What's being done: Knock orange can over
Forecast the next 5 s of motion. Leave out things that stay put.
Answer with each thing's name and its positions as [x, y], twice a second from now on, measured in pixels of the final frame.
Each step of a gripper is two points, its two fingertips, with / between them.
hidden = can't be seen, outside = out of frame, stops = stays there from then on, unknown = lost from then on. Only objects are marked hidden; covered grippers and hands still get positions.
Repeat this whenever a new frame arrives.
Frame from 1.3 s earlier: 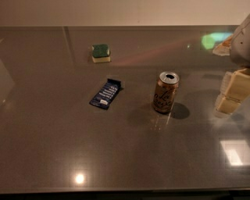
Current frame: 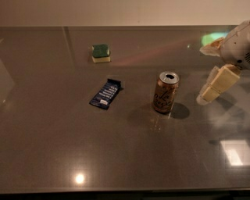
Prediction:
orange soda can: [166, 93] [166, 93] [166, 93] [166, 93] [165, 91] [167, 85] [170, 82] [175, 84] [177, 85] [177, 87] [177, 89]
robot gripper: [200, 102]/[201, 50] [184, 109]/[185, 60] [171, 118]/[172, 70] [164, 111]/[165, 73] [159, 98]/[162, 79] [159, 92]/[162, 74] [161, 90]/[163, 71] [167, 93]/[170, 74] [170, 95]/[172, 75] [171, 97]/[173, 77] [172, 99]/[173, 79]

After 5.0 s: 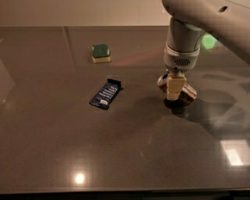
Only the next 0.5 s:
orange soda can: [177, 89] [165, 89]
robot gripper: [172, 99]/[173, 79] [173, 105]/[173, 73]

